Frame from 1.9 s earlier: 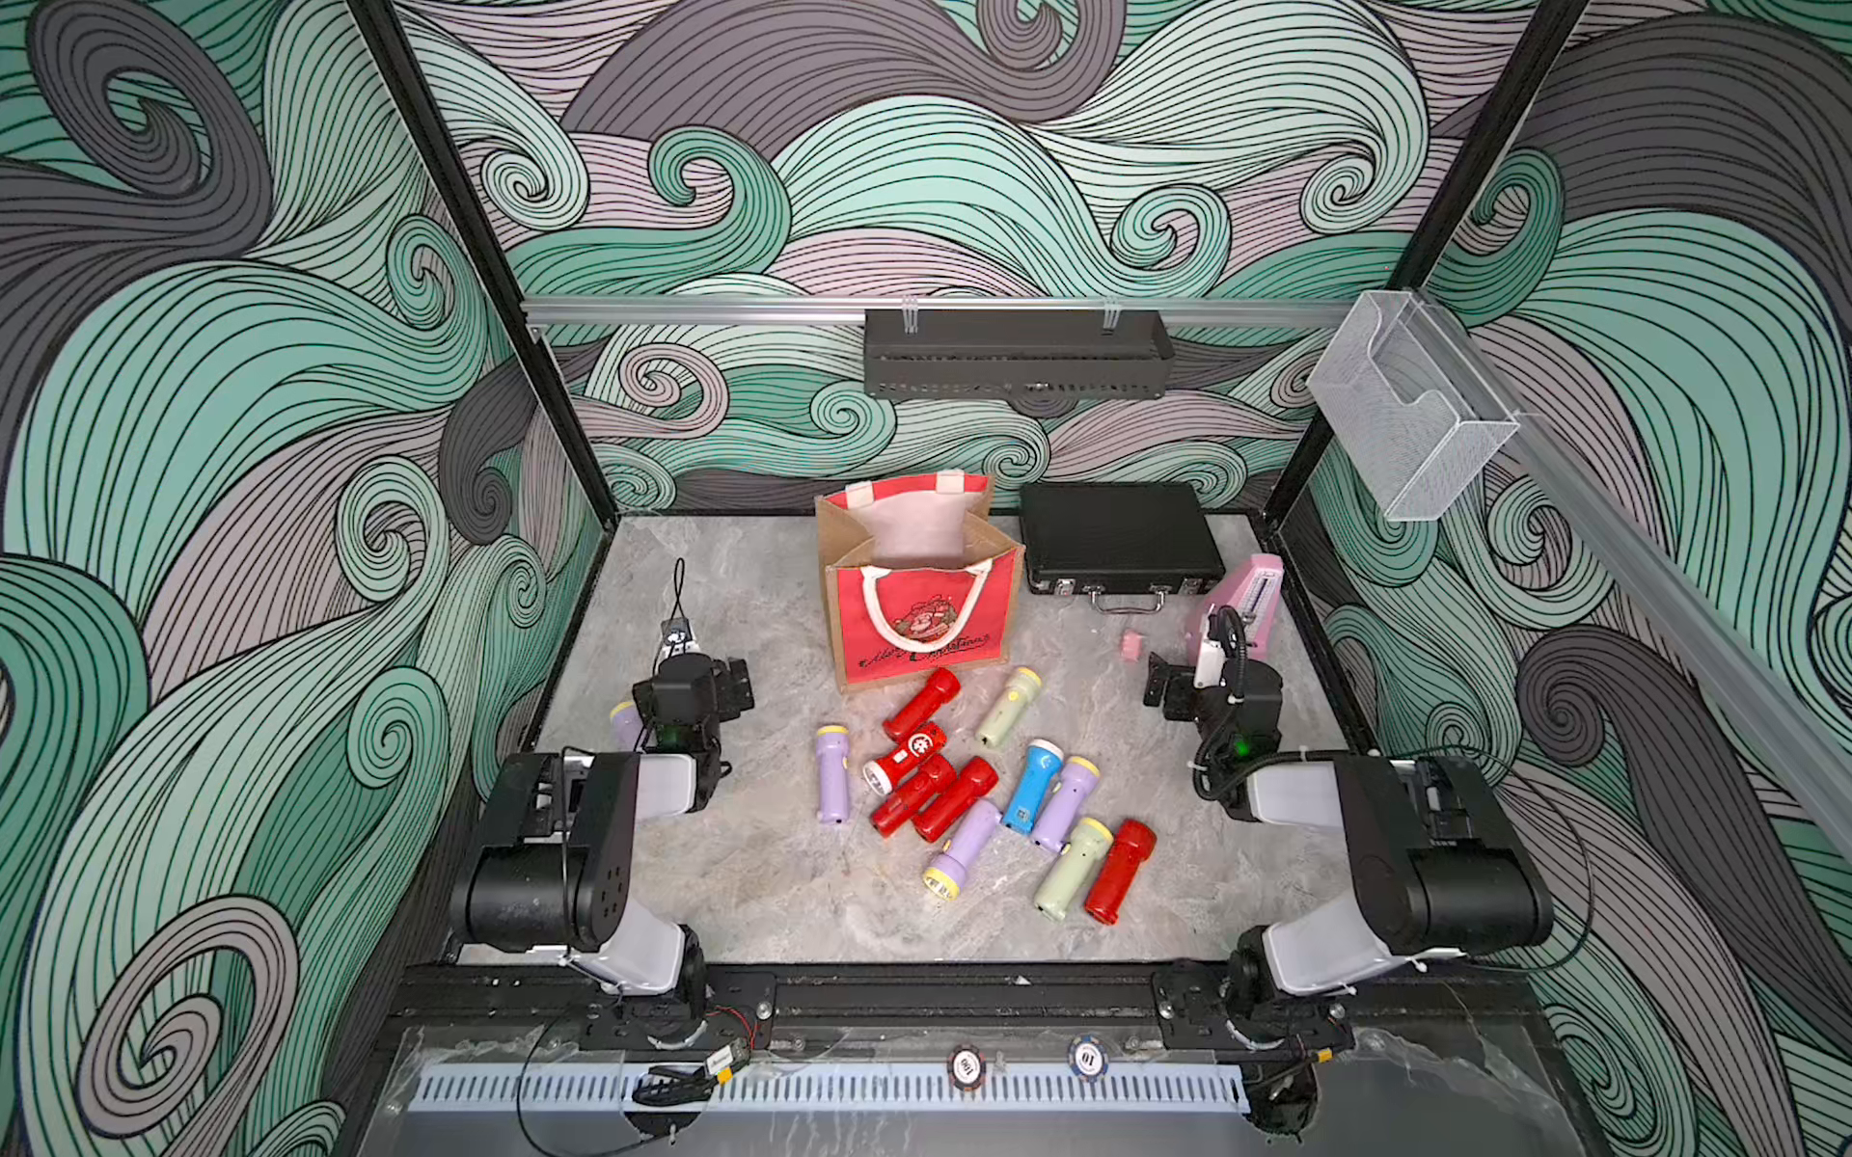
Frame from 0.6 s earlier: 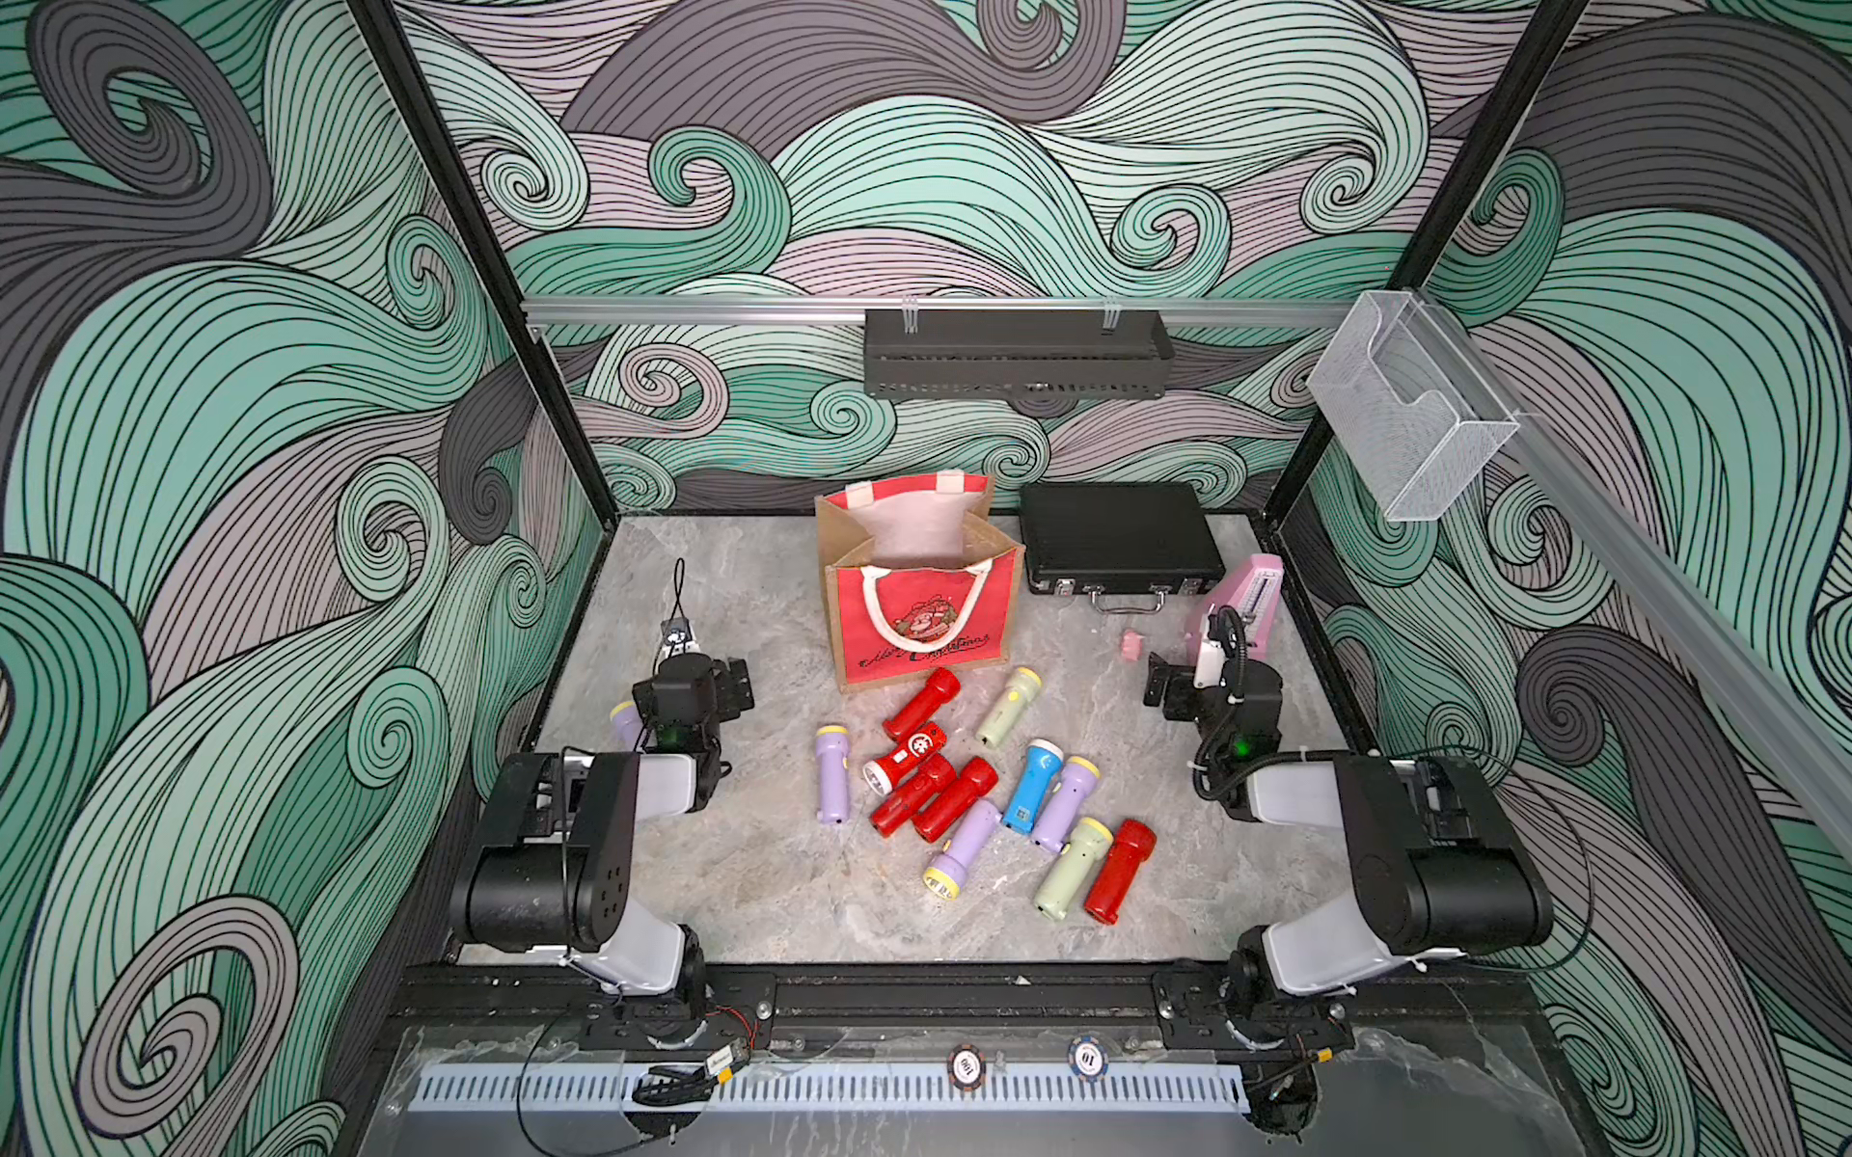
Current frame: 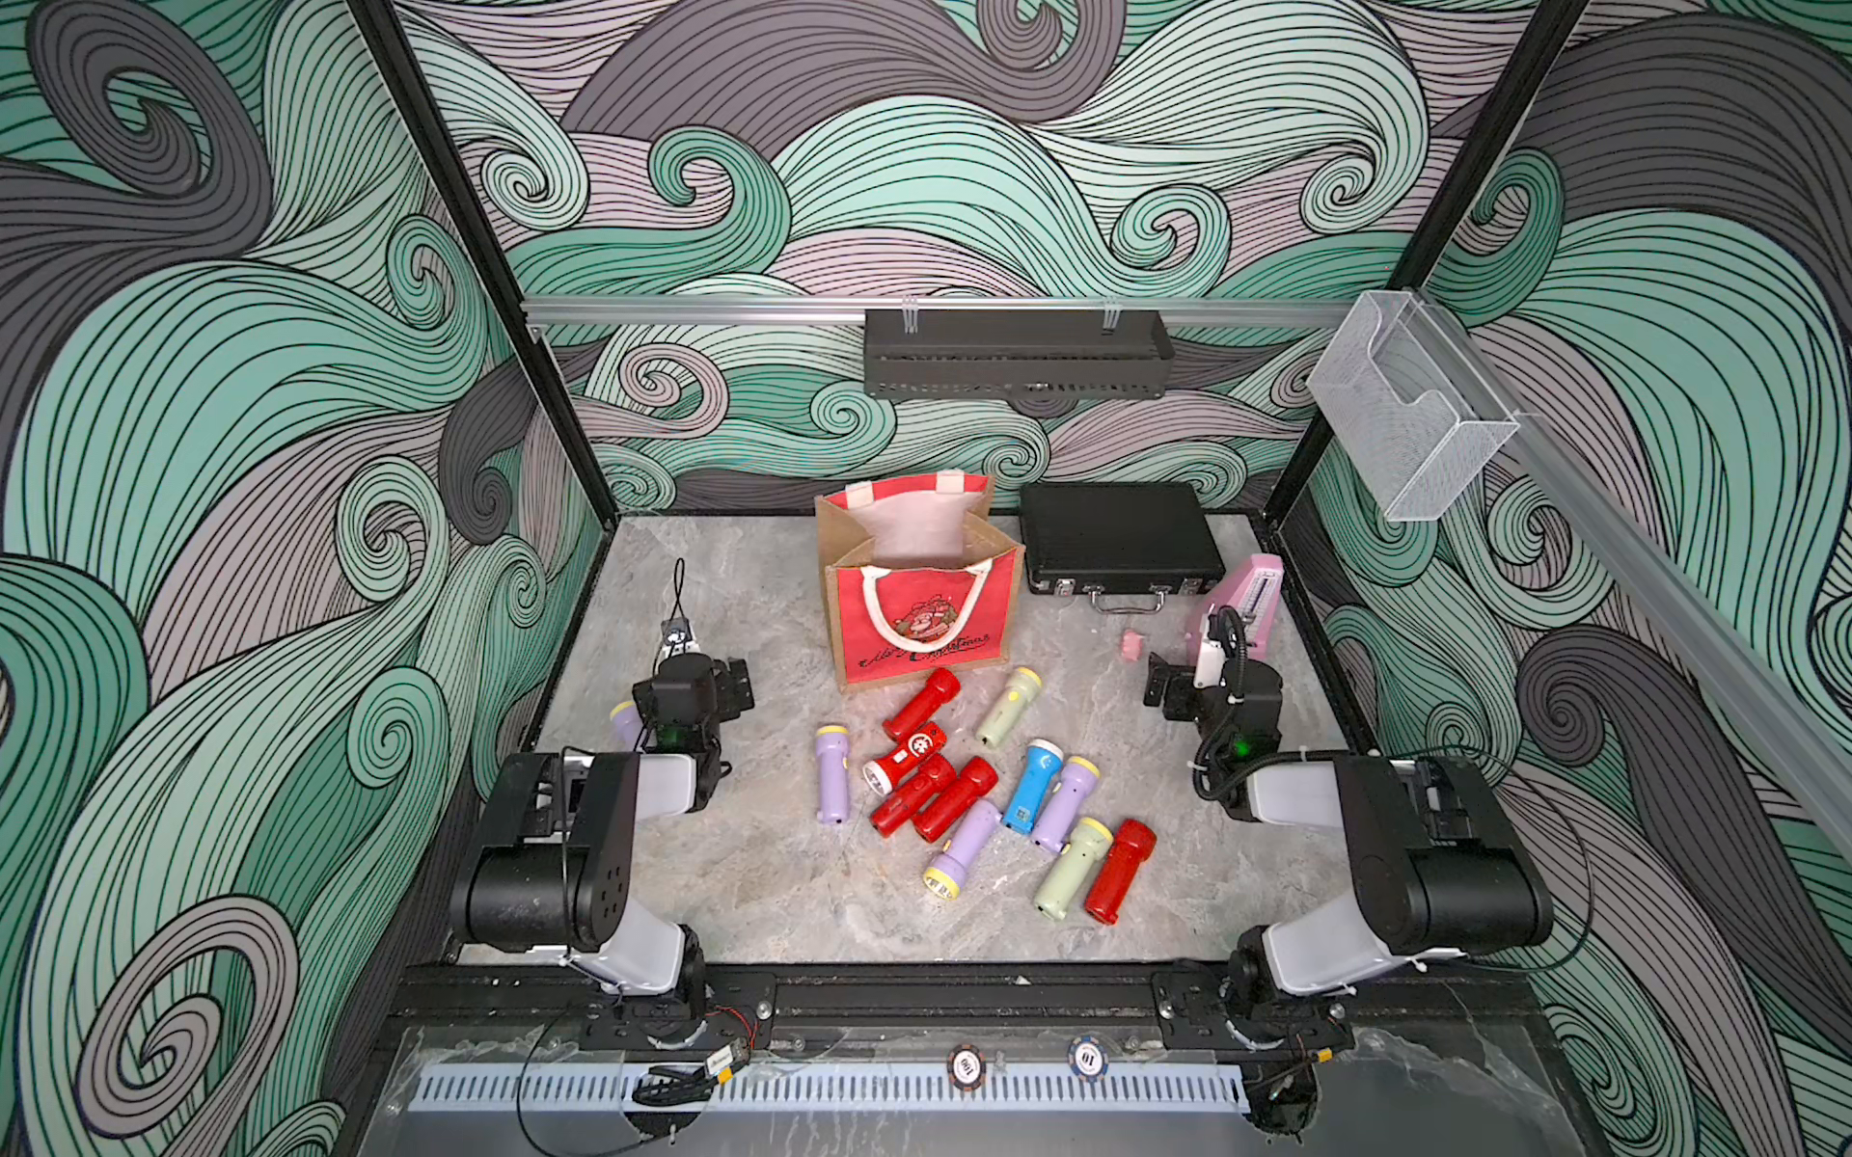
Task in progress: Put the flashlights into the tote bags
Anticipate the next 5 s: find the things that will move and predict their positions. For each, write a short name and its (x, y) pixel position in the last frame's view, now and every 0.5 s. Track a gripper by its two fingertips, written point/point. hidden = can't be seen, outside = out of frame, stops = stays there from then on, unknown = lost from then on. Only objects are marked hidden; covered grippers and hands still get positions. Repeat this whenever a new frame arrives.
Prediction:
robot's left gripper: (660, 679)/(728, 664) (662, 677)/(731, 662) (651, 649)/(724, 633) (651, 687)/(720, 649) (667, 729)/(739, 683) (727, 722)/(805, 675) (777, 653)/(851, 611) (819, 576)/(883, 546) (828, 558)/(885, 538) (821, 552)/(882, 537) (848, 561)/(873, 555)
robot's right gripper: (1150, 657)/(1218, 660) (1151, 657)/(1220, 661) (1164, 629)/(1237, 632) (1187, 627)/(1269, 641) (1174, 629)/(1258, 645) (1132, 663)/(1212, 670) (1103, 659)/(1183, 667) (1060, 615)/(1140, 619) (1040, 587)/(1116, 586) (1031, 565)/(1107, 565) (989, 538)/(1060, 538)

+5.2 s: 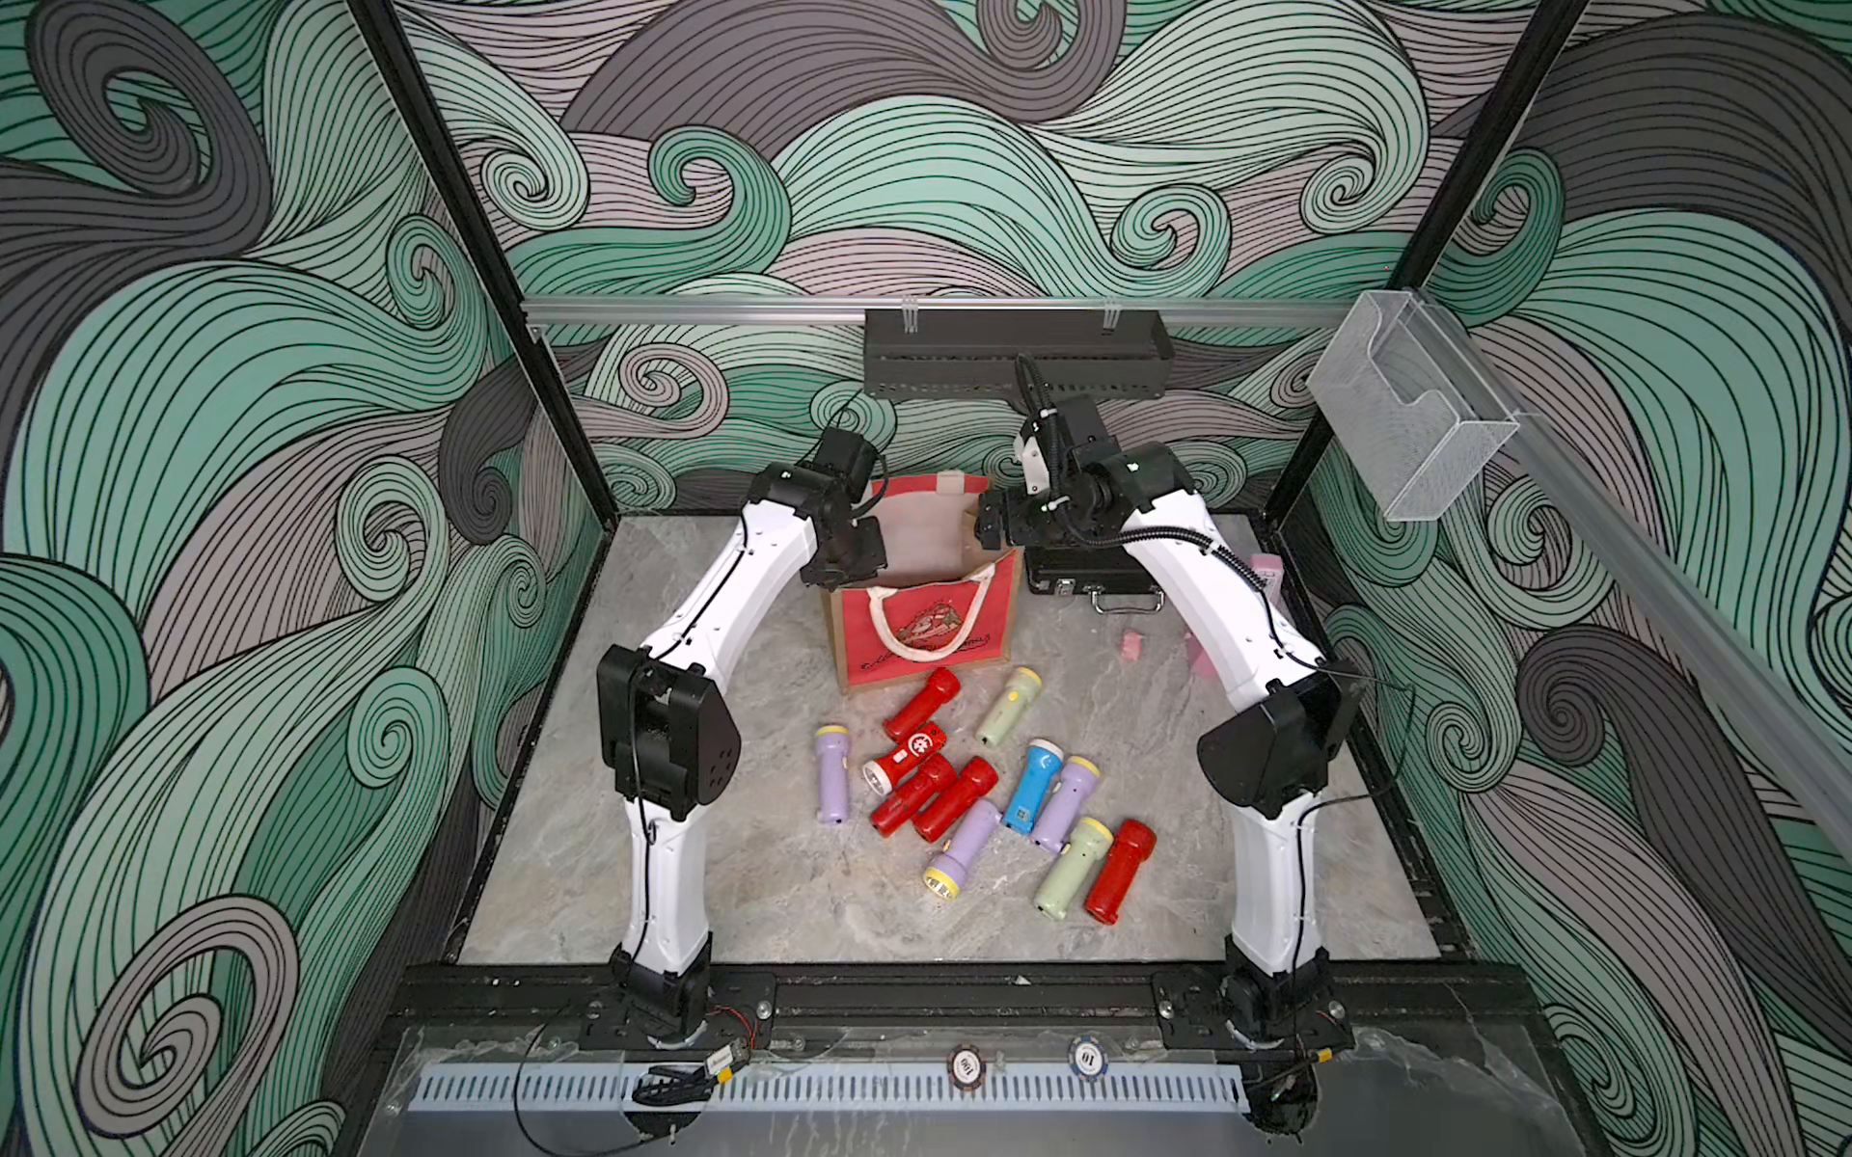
red tote bag: (920, 581) (927, 586) (937, 590) (949, 605) stops
robot's left gripper: (850, 576)/(868, 571) (848, 593)/(861, 590) (850, 599)/(859, 597) (851, 615)/(859, 613) (851, 630)/(861, 627) (839, 632)/(874, 621) (830, 597)/(893, 578) (761, 595)/(828, 568) (673, 680)/(732, 641) (642, 701)/(688, 662) (625, 756)/(668, 713)
robot's right gripper: (978, 531)/(1046, 531) (981, 549)/(1022, 548) (1022, 577)/(1038, 576) (1048, 618)/(1066, 617) (1049, 616)/(1081, 616) (1034, 590)/(1087, 590) (1006, 566)/(1068, 567) (999, 563)/(1064, 565) (1014, 541)/(1086, 543) (992, 557)/(1061, 557) (968, 572)/(1034, 567)

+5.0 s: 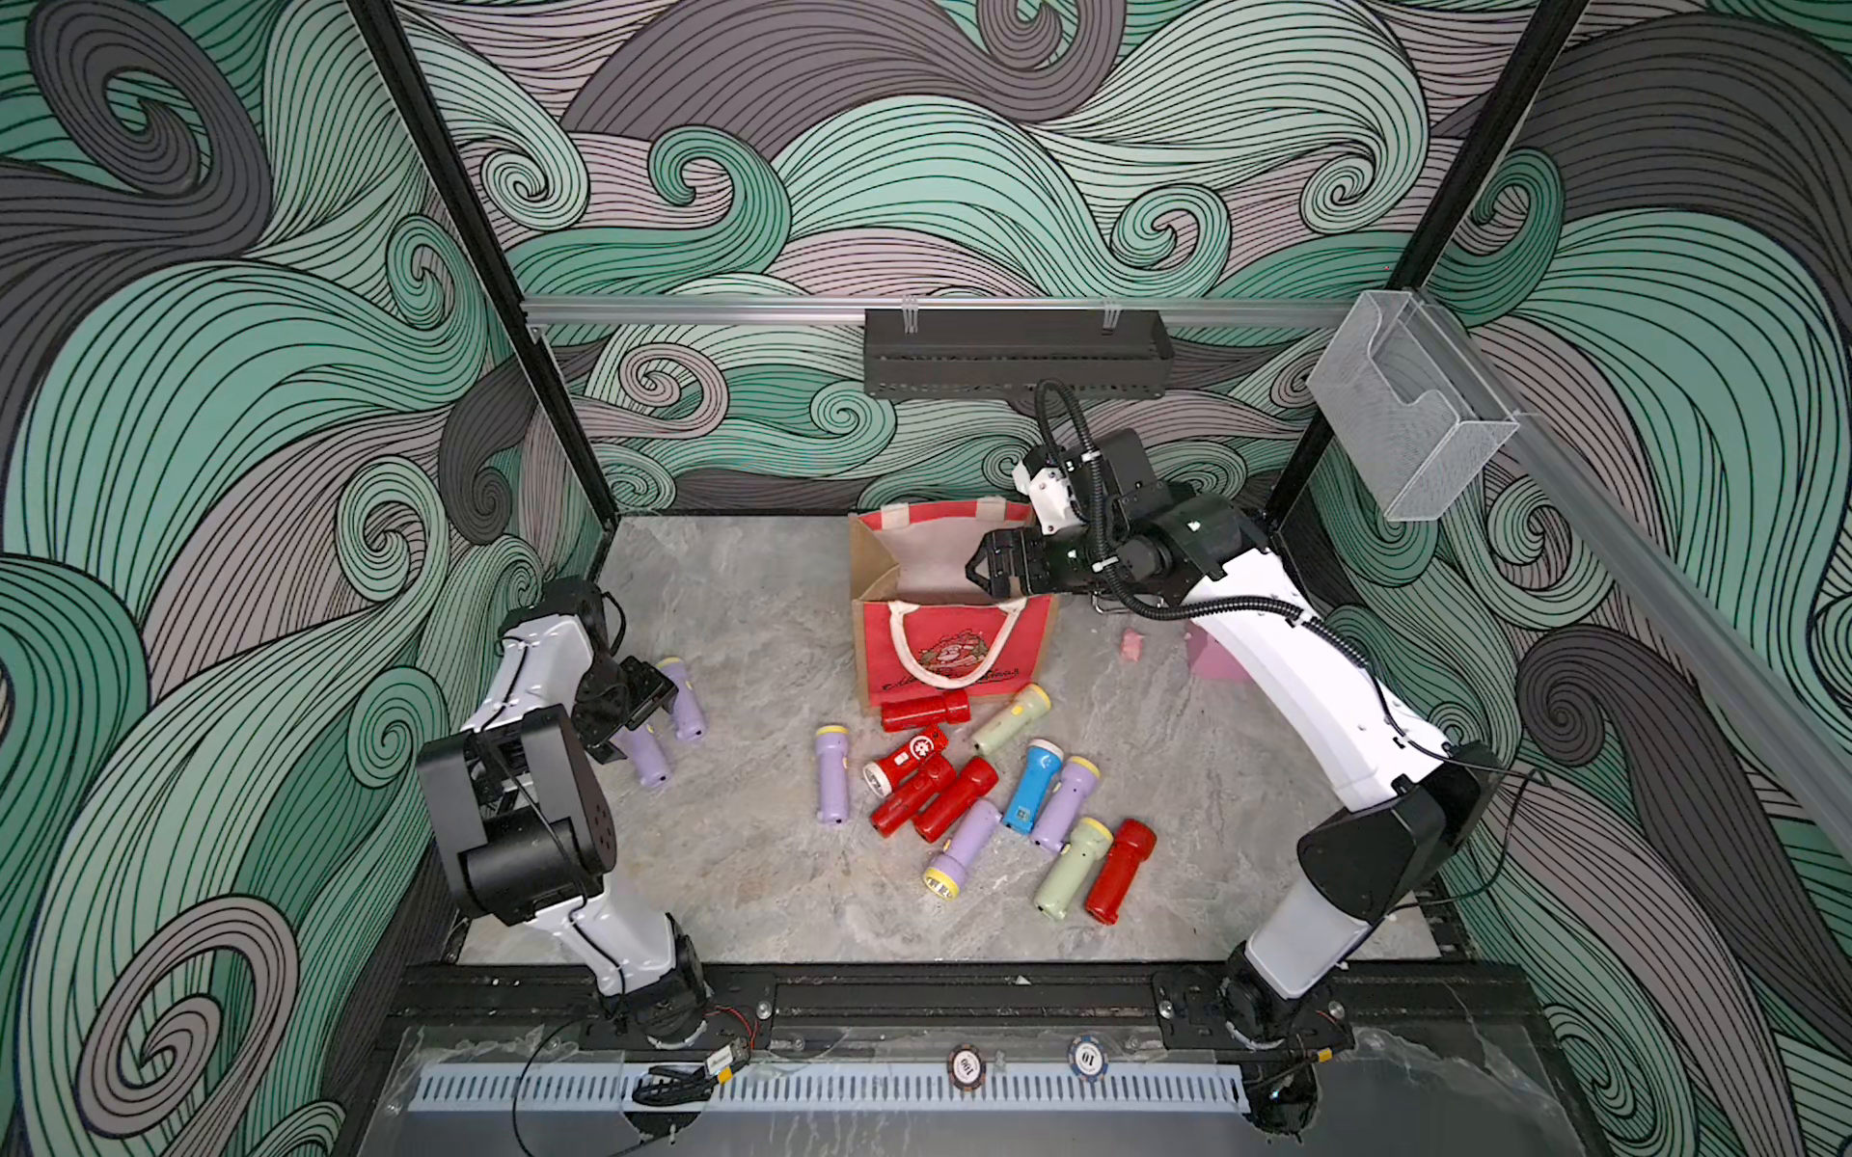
purple flashlight: (637, 740) (637, 740) (639, 740) (639, 740) (637, 748) (634, 755) (635, 732) (711, 652) (871, 519) (960, 532) (944, 555)
robot's left gripper: (625, 756)/(668, 713) (628, 766)/(667, 727) (638, 767)/(669, 736) (642, 764)/(663, 744) (638, 773)/(661, 752) (638, 783)/(659, 764) (618, 757)/(640, 736) (698, 662)/(722, 645) (881, 520)/(907, 510) (952, 544)/(977, 538) (935, 571)/(961, 567)
robot's right gripper: (968, 572)/(1034, 567) (969, 568)/(1035, 564) (972, 564)/(1040, 562) (982, 560)/(1051, 558) (996, 562)/(1066, 563) (1006, 559)/(1075, 562) (1020, 553)/(1088, 567) (1013, 556)/(1077, 575) (1000, 556)/(1059, 575) (1016, 580)/(1054, 591) (1026, 591)/(1049, 598)

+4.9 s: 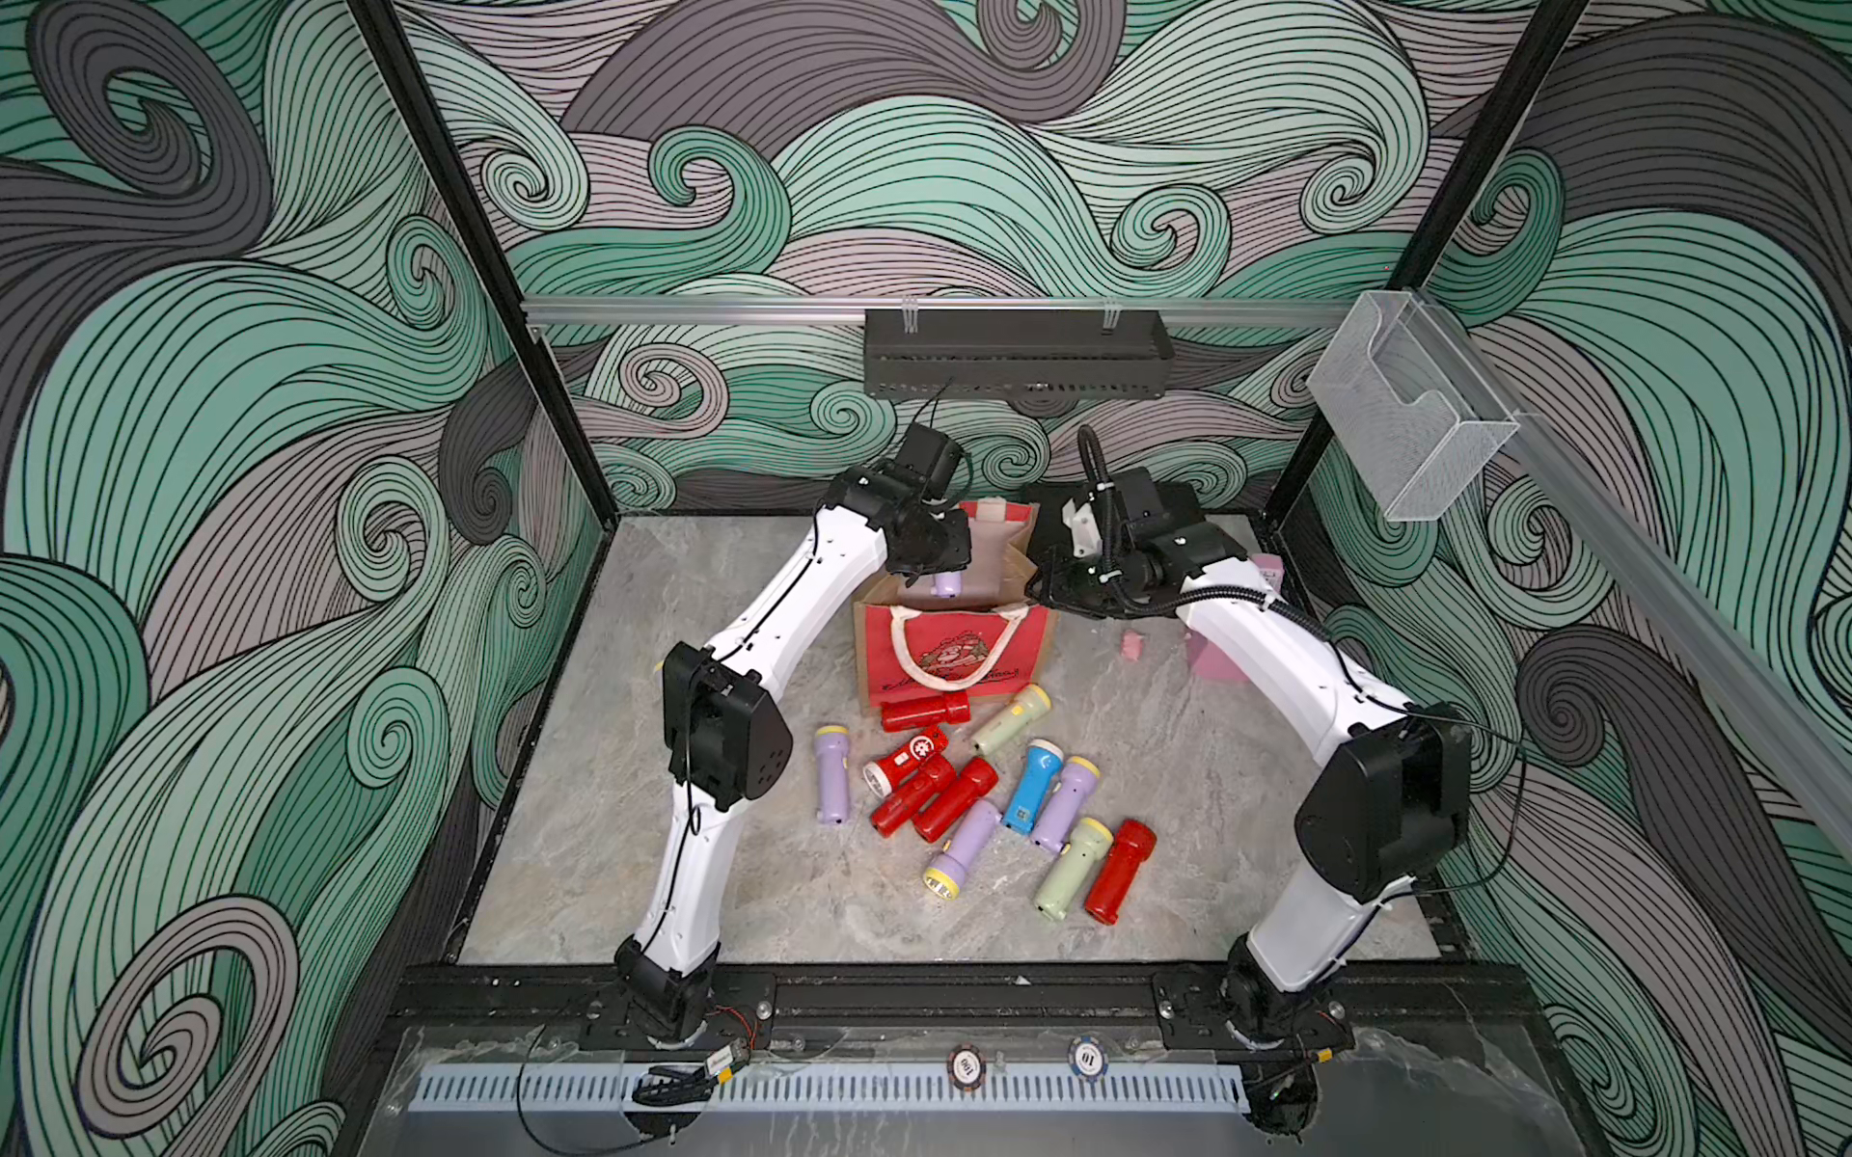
robot's left gripper: (939, 561)/(964, 557) (921, 591)/(946, 589) (923, 591)/(948, 591) (948, 594)/(974, 593) (956, 581)/(981, 578) (955, 630)/(980, 629) (931, 645)/(955, 644) (922, 643)/(947, 641) (915, 585)/(982, 577) (870, 558)/(943, 543) (700, 647)/(761, 606)

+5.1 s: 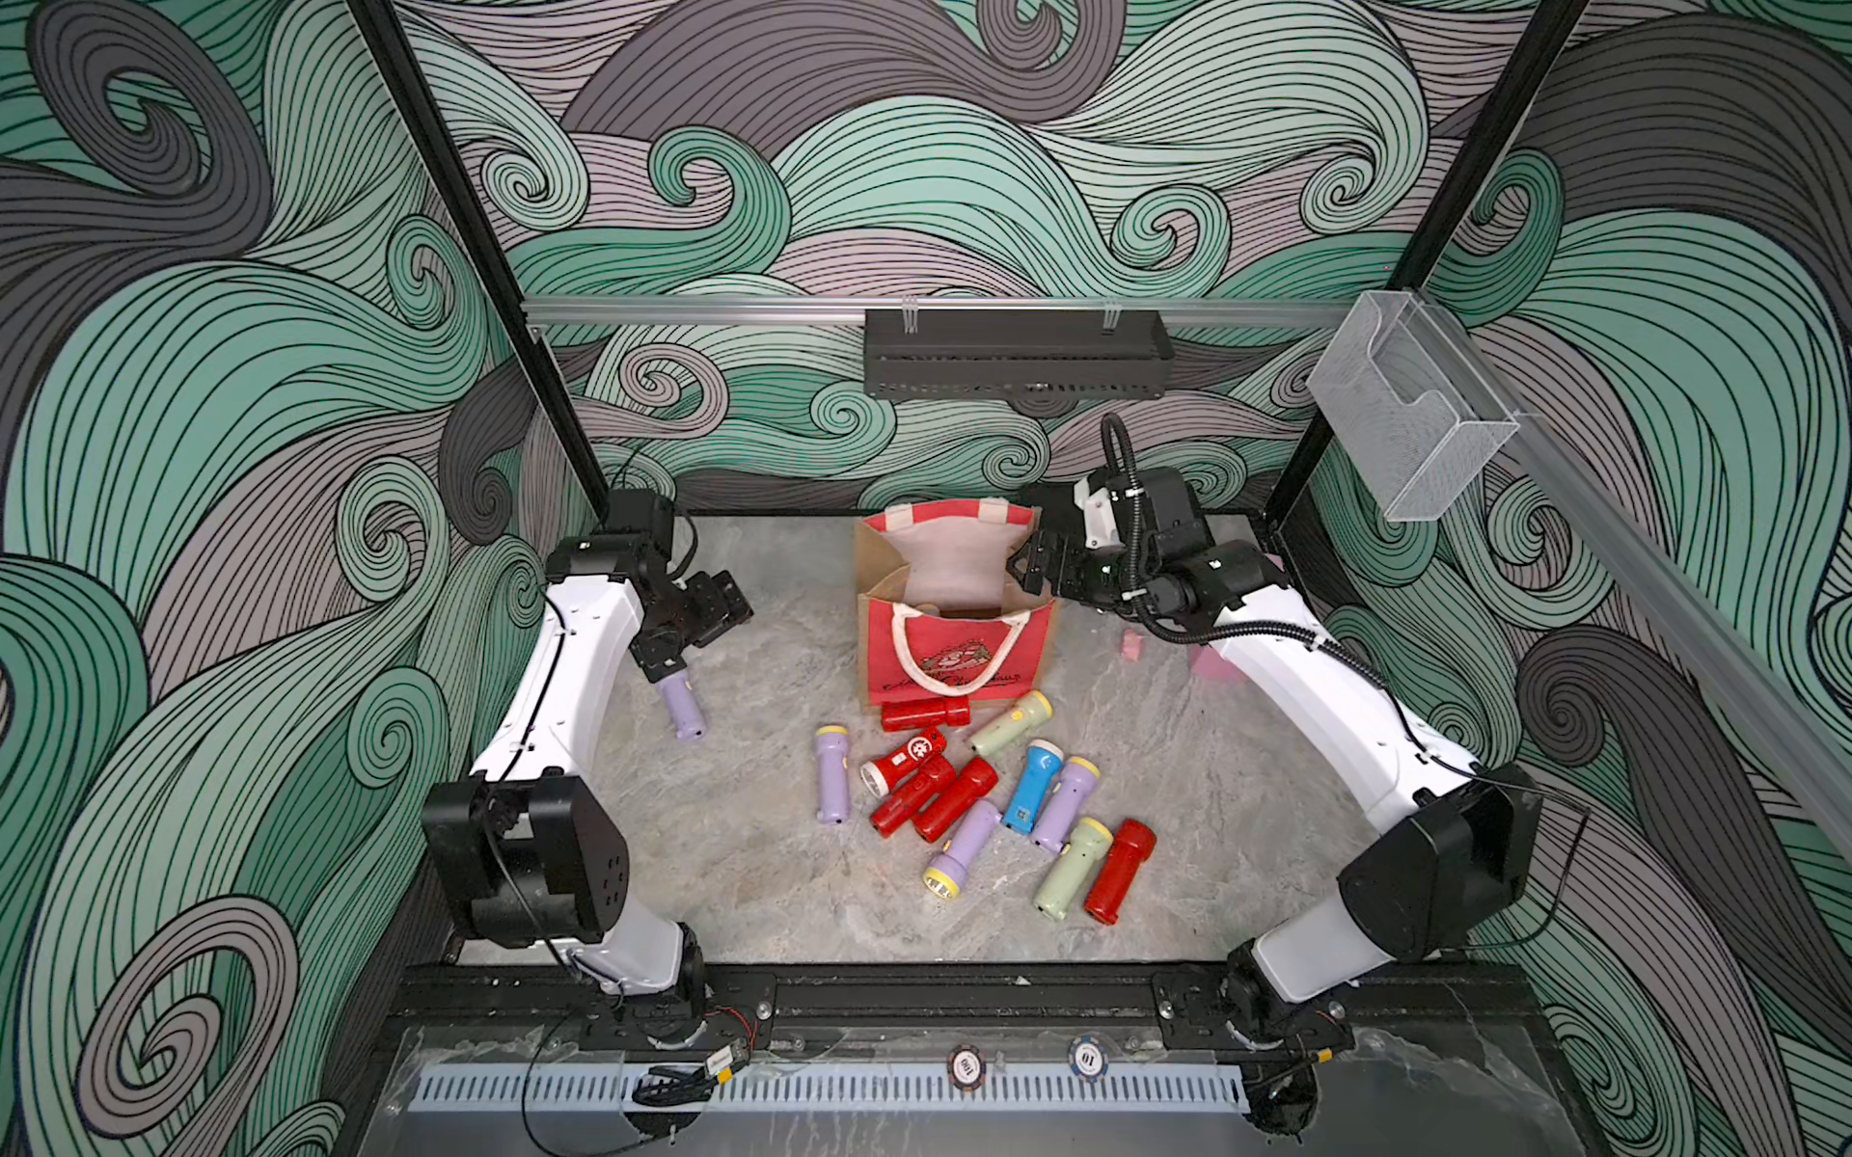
purple flashlight: (677, 694) (677, 694) (677, 694) (677, 694) (677, 697) (701, 667) (747, 590) (856, 533) (958, 520) (963, 562) hidden
robot's left gripper: (689, 662)/(750, 619) (662, 703)/(716, 662) (657, 716)/(707, 682) (667, 724)/(706, 697) (674, 724)/(697, 709) (676, 714)/(698, 700) (743, 606)/(767, 593) (865, 523)/(891, 514) (952, 529)/(978, 523) (959, 563)/(984, 559) (943, 603)/(968, 602)
robot's right gripper: (1008, 565)/(1070, 581) (999, 584)/(1064, 595) (1004, 582)/(1070, 592) (1005, 581)/(1072, 591) (1009, 579)/(1076, 590) (1007, 578)/(1074, 590) (1011, 574)/(1076, 589) (1018, 582)/(1084, 599) (1038, 588)/(1103, 606) stops

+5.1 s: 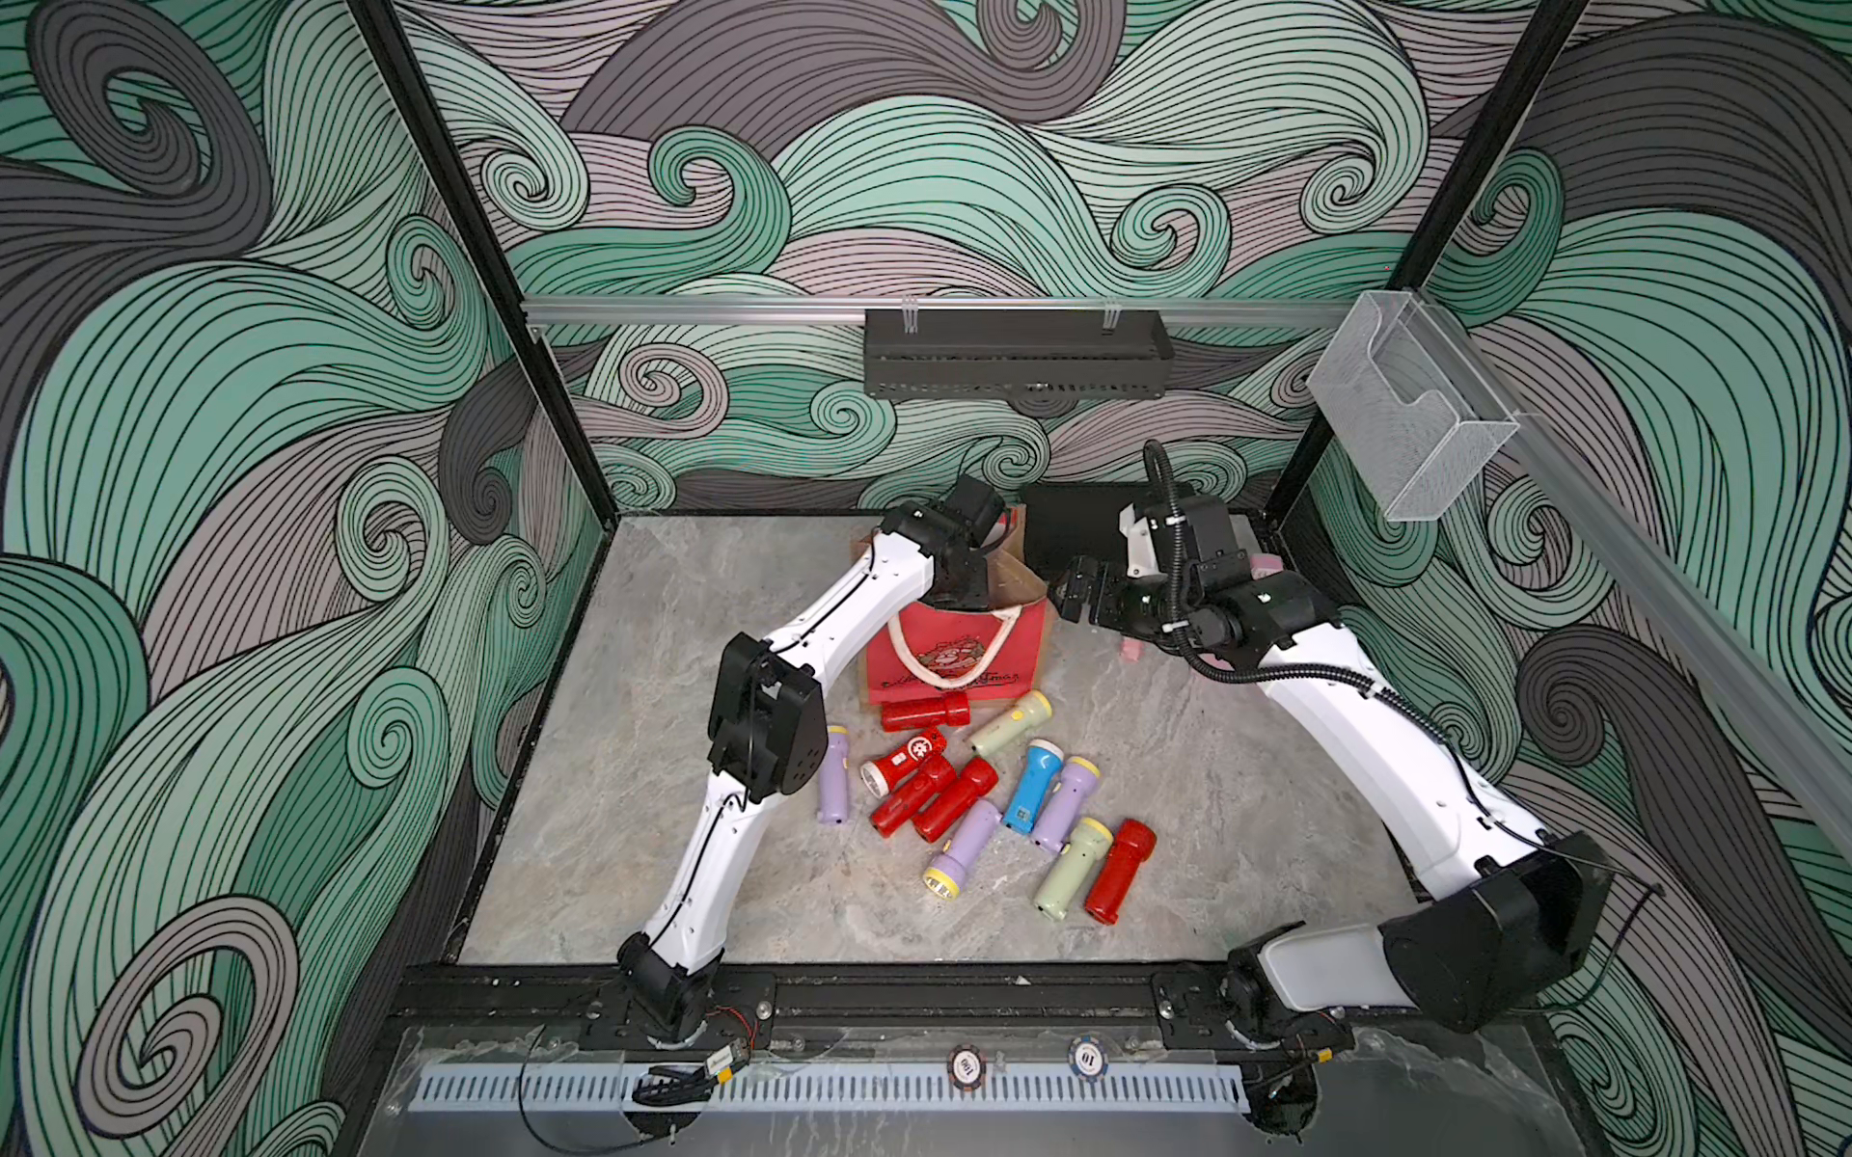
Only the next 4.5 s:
robot's left gripper: (942, 604)/(966, 603) (947, 591)/(972, 593) (946, 609)/(970, 613) (938, 616)/(961, 619) (932, 613)/(966, 618) (914, 551)/(977, 555) (889, 563)/(968, 566) (876, 587)/(954, 593) (868, 585)/(946, 589) (859, 595)/(937, 599)
robot's right gripper: (1050, 591)/(1116, 611) (1050, 592)/(1116, 611) (1054, 593)/(1120, 612) (1064, 594)/(1132, 615) (1067, 595)/(1135, 616) (1077, 599)/(1146, 621) (1111, 692)/(1185, 725) (1118, 804)/(1189, 849) (1118, 843)/(1177, 880) (1117, 857)/(1170, 894)

